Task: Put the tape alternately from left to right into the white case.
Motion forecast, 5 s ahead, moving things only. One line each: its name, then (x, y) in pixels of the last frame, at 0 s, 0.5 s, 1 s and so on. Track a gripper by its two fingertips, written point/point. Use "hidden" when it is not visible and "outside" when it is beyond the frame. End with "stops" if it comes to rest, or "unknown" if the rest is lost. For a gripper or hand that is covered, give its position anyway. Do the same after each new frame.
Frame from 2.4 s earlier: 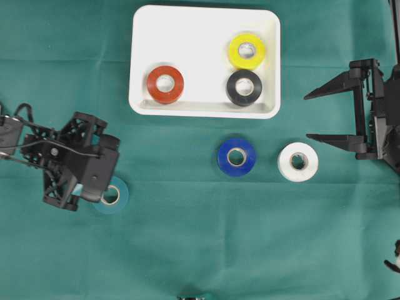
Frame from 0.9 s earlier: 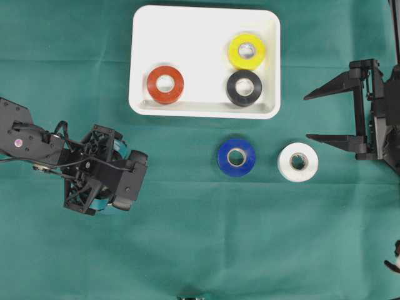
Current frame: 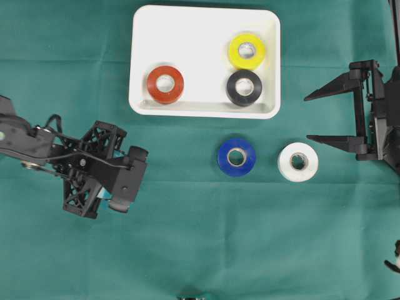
teal tape roll: hidden hidden hidden (115, 85) (139, 64) (162, 43) (167, 37) (165, 46) stops
robot's left gripper: (127, 172)/(123, 182) (122, 164)/(118, 174) (117, 105)/(117, 115) (100, 47)/(103, 57) (129, 33)/(131, 43) (164, 15)/(166, 25) (166, 11)/(169, 20) (159, 0)/(170, 36) outside/(160, 34) (104, 12)/(115, 50) (78, 22)/(90, 61)

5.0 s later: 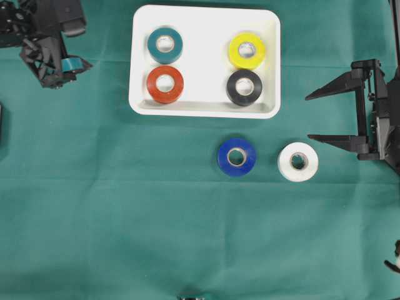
robot's left gripper: (78, 22)/(89, 61) (81, 65)/(83, 107) (72, 89)/(68, 132) (69, 88)/(66, 132) (69, 89)/(66, 132) stops
robot's right gripper: (309, 128)/(307, 95) (309, 128)/(307, 95) (310, 128)/(308, 96) (310, 128)/(308, 96) (320, 152)/(313, 120) (310, 154)/(304, 123) (315, 161)/(313, 131) (314, 160)/(312, 131) (300, 157)/(299, 130) (292, 157)/(292, 130) (288, 146)/(288, 142)

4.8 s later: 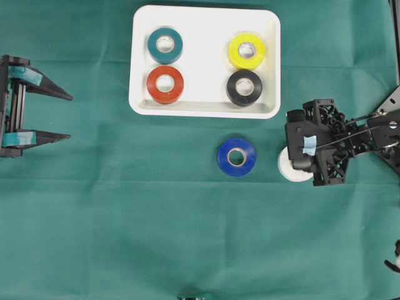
white tape roll: (298, 162) (293, 163) (286, 158) (258, 161) (230, 160) (215, 123) (214, 64) (212, 41) (211, 33) (211, 37) (210, 40)
robot's right gripper: (289, 148)/(289, 140) (287, 147)/(287, 142) (287, 139)/(287, 134) (268, 142)/(269, 137) (218, 145)/(218, 140) (210, 103)/(211, 99) (212, 42)/(214, 38) (210, 15)/(213, 11) (211, 14)/(214, 10) (207, 24)/(217, 8) (216, 32)/(232, 7)

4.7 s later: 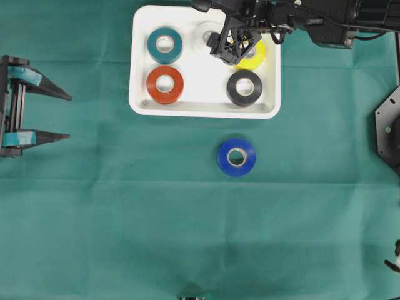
robot's left gripper: (66, 90)/(63, 133) (67, 90)/(63, 133) (66, 90)/(64, 133) (66, 90)/(64, 132) (67, 103)/(60, 145) (67, 116)/(57, 159) (67, 116)/(57, 159) (68, 116)/(57, 159) (88, 137)/(72, 182) (140, 138)/(128, 183) (209, 140)/(201, 184)
robot's right gripper: (204, 30)/(221, 3) (231, 35)/(246, 10) (269, 50)/(283, 24) (299, 63)/(311, 36) (301, 77)/(311, 49) (307, 99)/(312, 69) (307, 113)/(309, 82) (308, 122)/(308, 90) stops

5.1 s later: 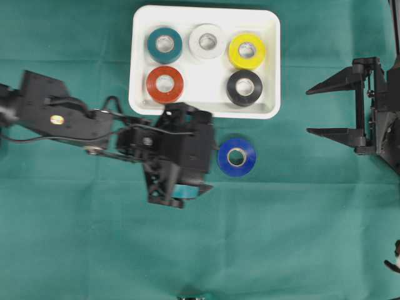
blue tape roll: (236, 157) (236, 157) (236, 157) (236, 157) (232, 157) (227, 151) (220, 120) (212, 89) (208, 79) (206, 82) (205, 83)
robot's left gripper: (220, 142)/(213, 185) (235, 142)/(229, 182) (237, 147)/(231, 184) (240, 150)/(234, 186) (237, 162)/(236, 173) (232, 159)/(230, 170) (234, 146)/(233, 158) (217, 92)/(217, 103) (216, 74)/(218, 85) (213, 64)/(218, 99) (197, 65)/(201, 99)

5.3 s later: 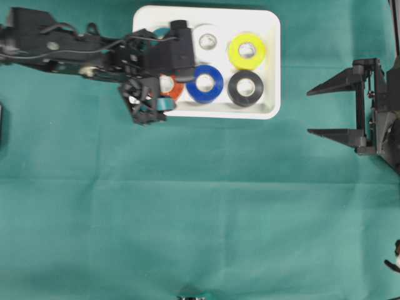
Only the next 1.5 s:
robot's left gripper: (170, 65)/(174, 100) (130, 63)/(135, 99) (94, 58)/(99, 97) (83, 66)/(86, 106)

